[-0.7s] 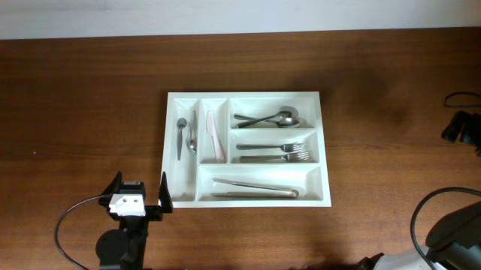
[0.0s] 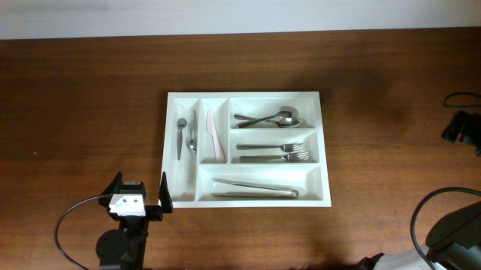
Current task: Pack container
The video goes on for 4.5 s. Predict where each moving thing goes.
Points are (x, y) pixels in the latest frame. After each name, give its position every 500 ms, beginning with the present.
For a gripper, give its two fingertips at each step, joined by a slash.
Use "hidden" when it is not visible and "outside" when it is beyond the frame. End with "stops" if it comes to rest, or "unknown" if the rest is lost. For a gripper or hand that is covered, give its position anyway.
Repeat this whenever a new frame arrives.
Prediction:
robot's right gripper: (444, 135)/(479, 152) (455, 129)/outside (459, 94)/outside (378, 147)/(437, 137) (342, 176)/(393, 156) (349, 160)/(399, 151) (339, 163)/(382, 157) (332, 168)/(373, 160) stops

